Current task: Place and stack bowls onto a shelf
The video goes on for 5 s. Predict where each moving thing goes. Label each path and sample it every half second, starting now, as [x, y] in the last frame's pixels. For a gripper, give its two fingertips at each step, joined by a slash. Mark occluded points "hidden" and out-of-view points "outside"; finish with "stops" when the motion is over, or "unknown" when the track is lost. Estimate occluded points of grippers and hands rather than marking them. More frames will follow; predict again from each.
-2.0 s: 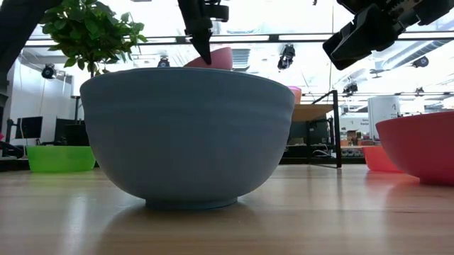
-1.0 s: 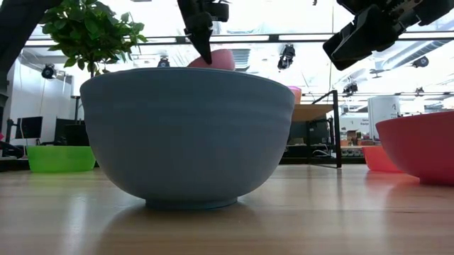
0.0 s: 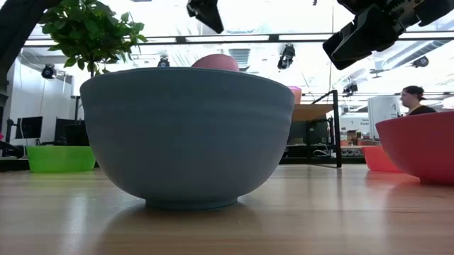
robot's left gripper: [220, 33]/[222, 31] [234, 47]/[234, 47] [237, 68]/[237, 68] [226, 55]/[226, 55] [194, 67]/[194, 67] [190, 67]/[190, 67] [191, 67]/[191, 67] [207, 31]/[207, 31] [199, 26]/[199, 26] outside [187, 21]/[187, 21]
robot's right gripper: [336, 56]/[336, 56] [337, 57]/[337, 57] [337, 57]/[337, 57] [337, 58]/[337, 58] [337, 57]/[337, 57] [334, 54]/[334, 54] [334, 54]/[334, 55] [333, 57]/[333, 57] [363, 97]/[363, 97] [387, 111]/[388, 111] [370, 127]/[377, 125]

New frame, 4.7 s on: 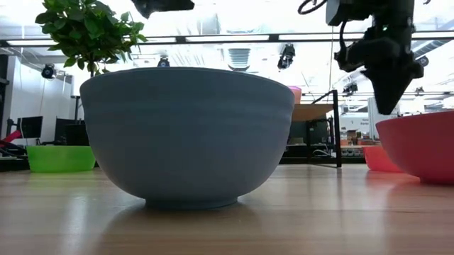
small translucent red bowl: [394, 159] [393, 155] [392, 152] [384, 130] [334, 69] [299, 56] [276, 58] [277, 74] [281, 80] [280, 88] [279, 92]
robot's left gripper: [193, 5]/[193, 5] [186, 25]/[186, 25] [186, 25]/[186, 25] [186, 25]/[186, 25] [186, 25]/[186, 25] [186, 25]/[186, 25] [186, 25]/[186, 25] [185, 28]/[185, 28] stops
robot's right gripper: [382, 113]/[385, 113] [370, 140]/[376, 136] [375, 155]/[376, 154] [378, 125]/[378, 125] [332, 51]/[332, 51] [292, 37]/[292, 37] [279, 54]/[279, 54] [281, 70]/[281, 70] [283, 74]/[283, 74] [280, 72]/[279, 72] [270, 36]/[270, 37]

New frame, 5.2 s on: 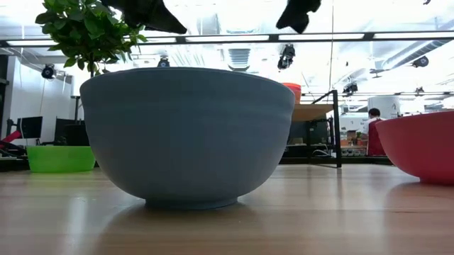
blue-gray bowl: [187, 135] [187, 135] [187, 135] [187, 135] [187, 135] [175, 130] [160, 124] [177, 79] [223, 17] [226, 30] [214, 56]
robot's left gripper: [185, 30]/[185, 30] [191, 19]/[191, 19] [209, 37]/[208, 32] [212, 92]/[211, 85] [196, 106]/[194, 101] [182, 108]/[177, 94] [177, 143]/[175, 130] [179, 119]/[179, 118] [231, 28]/[231, 28] [213, 39]/[213, 39] [201, 63]/[201, 63]
robot's right gripper: [278, 26]/[278, 26] [315, 34]/[315, 34] [333, 37]/[333, 37] [335, 33]/[335, 33] [336, 36]/[336, 36] [336, 37]/[336, 37] [342, 54]/[342, 54] stops

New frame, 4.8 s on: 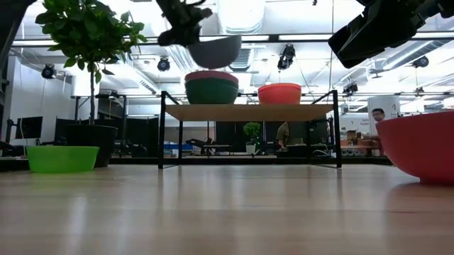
blue-gray bowl: [215, 52] [213, 61] [213, 70] [216, 76] stops
robot's left gripper: [201, 55]/[201, 55] [201, 65]/[201, 65] [197, 66]/[201, 65] [202, 61]/[206, 59] [203, 62]/[205, 61] [201, 71]/[203, 70] [214, 63]/[216, 62] [219, 73]/[221, 72] [231, 39]/[233, 37] [180, 64]/[179, 61] [91, 124]/[90, 126]
robot's right gripper: [343, 57]/[343, 57] [343, 57]/[343, 57] [343, 57]/[343, 57] [343, 57]/[343, 57] [341, 54]/[341, 54] [342, 58]/[342, 58] [342, 57]/[342, 57] [342, 58]/[342, 58] [340, 65]/[340, 65] [350, 65]/[350, 65] [339, 58]/[339, 58]

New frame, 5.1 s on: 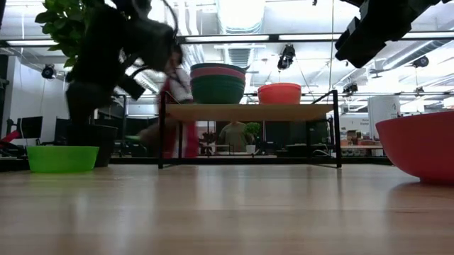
small translucent lime green bowl: [62, 159] [62, 159] [62, 159] [73, 155] [115, 126] [194, 68] [266, 24] [278, 54] [271, 74] [274, 70] [276, 74]
robot's left gripper: [78, 131]/[78, 134] [74, 145]/[74, 149] [79, 155]/[81, 161] [83, 158]/[84, 158] [109, 126]/[109, 126] [198, 50]/[198, 50] [265, 7]/[265, 7] [281, 46]/[281, 46] [277, 68]/[277, 68] [283, 58]/[283, 58] [283, 67]/[283, 67]
robot's right gripper: [339, 58]/[339, 58] [338, 58]/[338, 58] [337, 57]/[337, 57] [337, 57]/[337, 57] [347, 60]/[347, 60] [361, 56]/[360, 56] [378, 25]/[378, 25] [395, 10]/[395, 10] [401, 15]/[401, 15] stops

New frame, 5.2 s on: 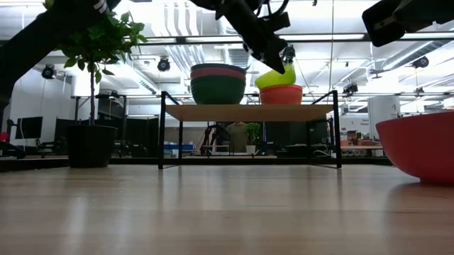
small translucent lime green bowl: [276, 79] [280, 90] stops
large red bowl: [443, 147] [443, 147] [443, 147] [443, 147] [443, 147] [443, 147] [442, 147] [443, 147] [424, 147] [331, 83] [242, 19]
robot's left gripper: [283, 69]/[283, 69] [281, 65]/[285, 66] [276, 51]/[279, 51] [251, 54]/[253, 54] [217, 18]/[217, 16] [203, 2]/outside [205, 3]/[205, 0] [210, 15]/[211, 13] [211, 26]/[212, 25] [195, 26]/[197, 25] [184, 10]/[186, 9]
robot's right gripper: [401, 15]/[401, 15] [401, 15]/[401, 15] [401, 15]/[401, 15] [380, 24]/[380, 24] [380, 40]/[380, 40] [417, 72]/[413, 75] [402, 118]/[388, 117] [398, 131]/[387, 130] [387, 138]/[387, 138] [308, 73]/[308, 73] [255, 19]/[255, 19]

